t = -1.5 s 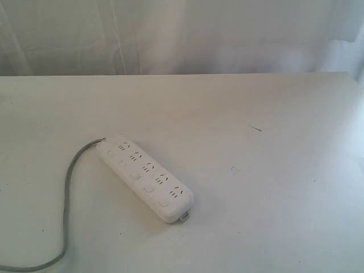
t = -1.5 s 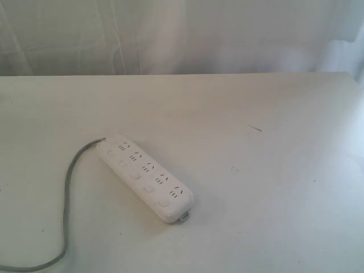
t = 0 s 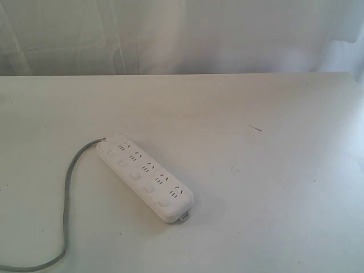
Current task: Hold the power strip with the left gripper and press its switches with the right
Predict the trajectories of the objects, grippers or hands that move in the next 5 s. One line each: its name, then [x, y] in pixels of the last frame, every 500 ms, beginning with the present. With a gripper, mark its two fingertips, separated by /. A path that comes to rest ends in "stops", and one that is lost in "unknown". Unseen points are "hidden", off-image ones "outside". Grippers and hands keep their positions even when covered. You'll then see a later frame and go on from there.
robot's left gripper: outside outside outside outside outside outside outside [78, 83]/[83, 119] [118, 85]/[123, 132] [121, 90]/[129, 136] [128, 58]/[140, 112]
robot's right gripper: outside outside outside outside outside outside [297, 1]/[297, 1] [270, 24]/[270, 24] [259, 36]/[259, 36] [251, 66]/[251, 66] [252, 64]/[252, 64]

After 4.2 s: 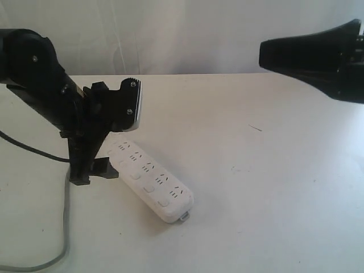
white power strip: [145, 177] [145, 177] [145, 177] [145, 177] [145, 177] [145, 177] [147, 175] [147, 175] [147, 175] [154, 169] [156, 168]
robot's left gripper: [127, 81]/[131, 129] [124, 81]/[131, 128] [130, 60]/[143, 114] [128, 26]/[159, 75] [145, 88]/[143, 139] [157, 110]/[139, 157] [168, 107]/[149, 151] [157, 97]/[143, 140] [139, 98]/[123, 140] [142, 104]/[131, 131] [145, 94]/[133, 133]
robot's right gripper: [255, 55]/[255, 55] [252, 64]/[252, 64] [252, 64]/[252, 64] [251, 66]/[251, 66] [249, 68]/[249, 68] [244, 77]/[244, 77] [239, 84]/[239, 84] [224, 99]/[224, 99] [226, 94]/[226, 94] [226, 107]/[226, 107] [223, 119]/[224, 119]

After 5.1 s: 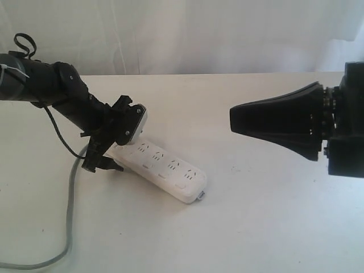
white power strip: [156, 168] [156, 168] [157, 167] [158, 162] [159, 155] [170, 158] [176, 162] [176, 162] [176, 162] [177, 161] [179, 161]
robot's left gripper: [145, 93]/[134, 133] [148, 95]/[137, 135] [147, 105]/[136, 138] [147, 105]/[144, 138] [134, 94]/[137, 129] [140, 90]/[139, 128] [149, 89]/[146, 131] [149, 54]/[149, 100] [169, 82]/[164, 125] [177, 89]/[170, 132] [185, 91]/[178, 133]
robot's right gripper: [223, 119]/[224, 119] [223, 121]/[223, 121] [220, 128]/[220, 128] [219, 129]/[219, 129] [219, 129]/[219, 129] [220, 128]/[220, 128] [220, 127]/[220, 127] [221, 124]/[221, 124] [220, 127]/[220, 127] [219, 130]/[219, 130] [218, 134]/[218, 134]

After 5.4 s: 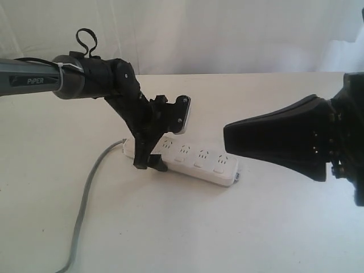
white power strip: [181, 160] [180, 160] [173, 167] [163, 177] stops
robot's left gripper: [184, 98]/[181, 139] [175, 108]/[179, 143] [160, 134]/[158, 165] stops
robot's right gripper: [217, 137]/[217, 137] [215, 131]/[215, 131] [225, 98]/[225, 98] [169, 145]/[169, 145] [178, 181]/[178, 181] [162, 170]/[162, 170] [158, 177]/[158, 177] [167, 184]/[167, 184] [168, 159]/[168, 159] [176, 171]/[176, 171] [179, 178]/[179, 178]

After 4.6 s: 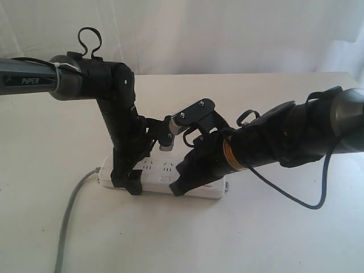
robot's right gripper: [177, 171]/[177, 171] [180, 180]/[180, 180] [180, 182]/[181, 182] [185, 179]/[185, 178] [182, 181]/[182, 181] [187, 190]/[187, 190] [190, 186]/[190, 186] [202, 174]/[202, 174] [206, 188]/[206, 188] [206, 181]/[206, 181] [205, 182]/[205, 182]

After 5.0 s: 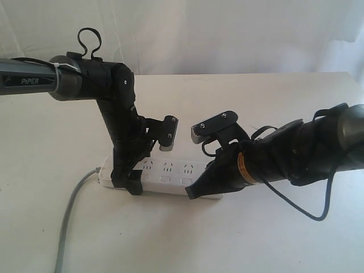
white power strip: [163, 177] [163, 177] [163, 177] [163, 177] [163, 177] [166, 176] [176, 172] [174, 173] stops
robot's left gripper: [161, 136]/[158, 167] [161, 135]/[158, 167] [161, 135]/[158, 167] [162, 135]/[158, 167] [162, 135]/[158, 167] [162, 135]/[159, 167] [169, 131]/[174, 163] [146, 90]/[149, 128] outside/[124, 43] outside/[70, 0] outside
robot's right gripper: [205, 182]/[205, 182] [207, 188]/[207, 188] [206, 180]/[206, 180] [260, 43]/[260, 43] outside outside stops

